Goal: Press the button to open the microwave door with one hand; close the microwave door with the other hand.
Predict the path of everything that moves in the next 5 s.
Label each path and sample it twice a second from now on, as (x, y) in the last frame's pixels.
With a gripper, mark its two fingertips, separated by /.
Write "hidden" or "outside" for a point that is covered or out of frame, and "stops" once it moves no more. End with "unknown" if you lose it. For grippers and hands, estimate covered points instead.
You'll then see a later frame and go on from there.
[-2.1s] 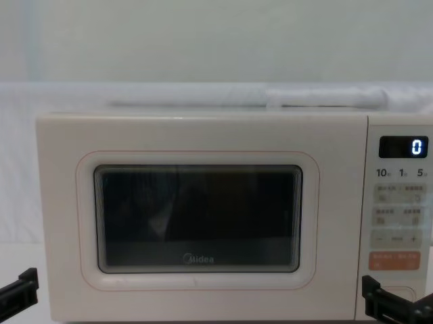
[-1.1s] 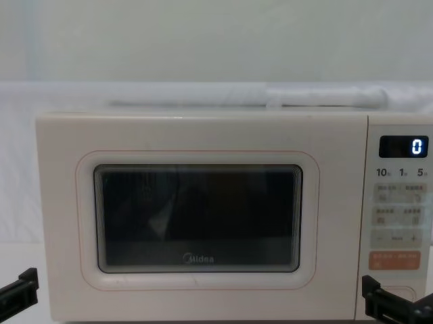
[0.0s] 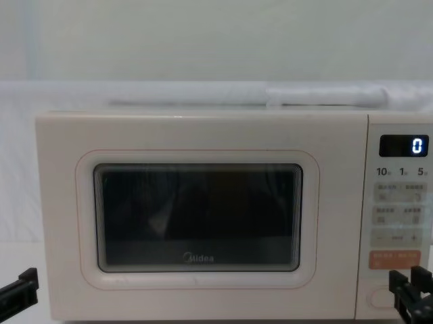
robot's right gripper: (391, 263)/(411, 260) (403, 264)/(405, 264) (405, 249)/(407, 248) (422, 235)/(424, 234) (414, 247)/(415, 246) (400, 265)/(402, 265) (387, 282)/(389, 281) (381, 288)/(383, 288) (391, 285)/(392, 285) (391, 288)/(393, 288) (388, 284)/(389, 284)

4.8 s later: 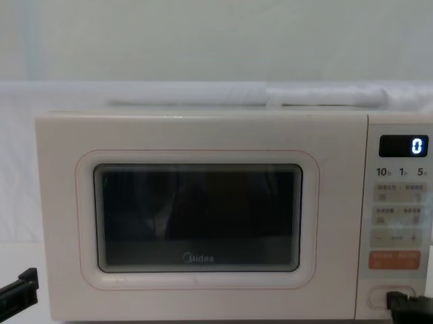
cream microwave door with window: (202, 217) (202, 217) (188, 232) (175, 246) (52, 247) (30, 247) stops
robot's right gripper: (388, 286)/(390, 286) (386, 282)/(388, 282) (383, 277)/(384, 277) (379, 276)/(381, 275) (392, 276)/(393, 275) (412, 277)/(414, 277) outside outside outside outside outside

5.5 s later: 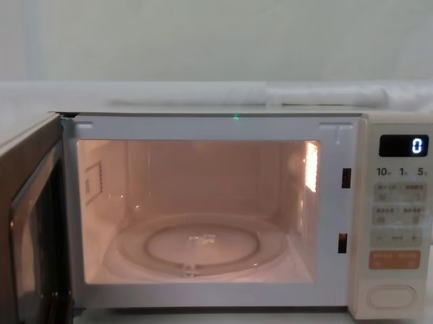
cream microwave door with window: (31, 247) (31, 247) (31, 247) (31, 247) (31, 247) (31, 247) (31, 247) (35, 248) (90, 248) (178, 244) (199, 238)
robot's left gripper: outside/(28, 274) outside/(28, 274) outside/(24, 274) outside/(5, 274) outside outside outside outside (44, 146)/(46, 146) (182, 137)/(184, 137) (255, 150)/(257, 150)

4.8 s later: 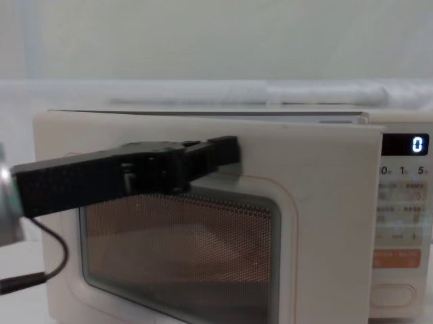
cream microwave door with window: (196, 240) (203, 235) (208, 230) (207, 226) (206, 221) (204, 218) stops
robot's left gripper: (237, 146)/(238, 146) (258, 162)/(260, 162) (273, 153)/(275, 153) (286, 142)/(287, 142) (287, 137)/(288, 137) (281, 131)/(283, 131) (278, 133)/(279, 133) (274, 136)/(276, 136) (287, 126)/(289, 126) (221, 163)/(223, 163) (116, 167)/(118, 167)

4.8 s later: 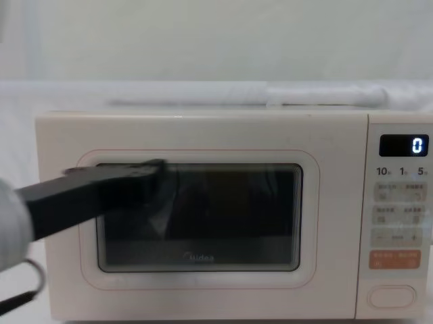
robot's left gripper: (163, 167)/(165, 167) (41, 171)/(43, 171) outside outside outside outside outside outside outside stops

